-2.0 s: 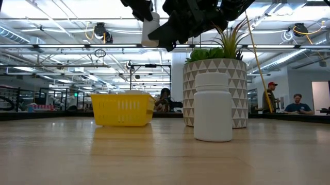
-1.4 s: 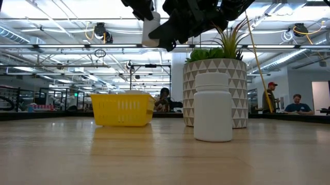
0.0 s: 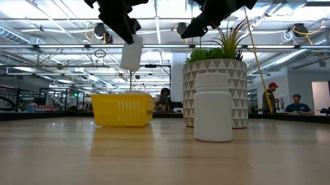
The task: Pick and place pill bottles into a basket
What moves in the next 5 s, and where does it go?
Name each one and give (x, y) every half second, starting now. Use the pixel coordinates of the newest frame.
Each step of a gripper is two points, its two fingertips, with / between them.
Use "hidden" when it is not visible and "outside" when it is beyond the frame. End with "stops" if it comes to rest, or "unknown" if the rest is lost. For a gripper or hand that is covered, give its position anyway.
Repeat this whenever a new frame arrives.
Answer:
white pill bottle: (132, 52) (121, 71) (113, 91) (114, 97) (114, 102) (114, 107) stops
robot's left gripper: (139, 48)/(134, 44) (128, 66)/(123, 63) (121, 84)/(115, 82) (122, 91)/(117, 90) (120, 98)/(115, 97) (126, 86)/(119, 83) (101, 54)/(92, 47) (99, 48)/(91, 43) stops
robot's right gripper: (187, 29)/(181, 37) (184, 28)/(179, 36) (184, 28)/(179, 35) (183, 28)/(179, 35) (183, 27)/(179, 35) (186, 32)/(181, 40) (194, 19)/(185, 31) outside (270, 16)/(251, 40) (268, 90)/(251, 98) (237, 122)/(223, 127)

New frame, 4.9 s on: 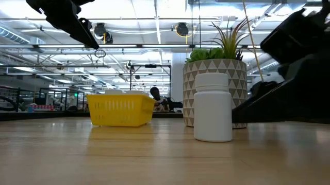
white pill bottle: (212, 107) (211, 107) (209, 107) (212, 75) (215, 41) (216, 2) (194, 5) (173, 13) (156, 24) (151, 27) (151, 28)
robot's left gripper: (100, 48)/(92, 43) (100, 47)/(93, 42) (101, 47)/(94, 41) (105, 45)/(99, 39) (105, 44)/(99, 38) (105, 45)/(99, 39) (114, 34)/(109, 27) (134, 17)/(129, 10) (149, 15)/(144, 6) (153, 17)/(147, 7) (156, 25)/(152, 18)
robot's right gripper: (240, 118)/(228, 121) (224, 113)/(211, 119) (218, 123)/(209, 124) (206, 135)/(198, 133) (202, 119)/(196, 121) outside/(204, 14) (190, 14)/(188, 23) (169, 19)/(167, 27) (151, 32)/(150, 39) (147, 34)/(146, 40) (147, 33)/(146, 40)

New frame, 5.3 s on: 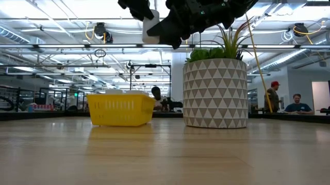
white pill bottle: (151, 27) (151, 27) (144, 32) (135, 30) (128, 41) (127, 62) (129, 79) (132, 94) (134, 106) stops
robot's left gripper: (157, 25)/(153, 19) (156, 23)/(153, 18) (151, 27)/(148, 23) (141, 25)/(137, 20) (136, 34)/(131, 29) (135, 58)/(129, 54) (135, 67)/(130, 64) (137, 82)/(132, 80) (141, 98)/(136, 97) (147, 83)/(139, 80) (130, 47)/(122, 38)
robot's right gripper: (147, 34)/(147, 40) (147, 34)/(146, 40) (163, 31)/(161, 40) outside/(206, 4) (235, 8)/(228, 18) (233, 8)/(227, 18) stops

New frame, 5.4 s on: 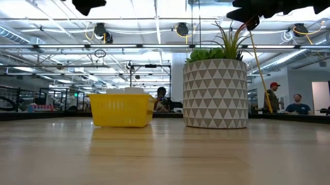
robot's left gripper: (108, 6)/outside (85, 4)/outside outside outside outside outside outside outside stops
robot's right gripper: (231, 4)/(226, 15) outside/(233, 13) outside outside outside outside/(306, 2) outside/(307, 6) outside outside outside/(306, 8) outside/(306, 7)

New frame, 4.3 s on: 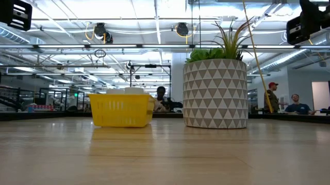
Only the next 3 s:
robot's right gripper: outside/(304, 3) outside/(306, 7) outside/(306, 18) stops

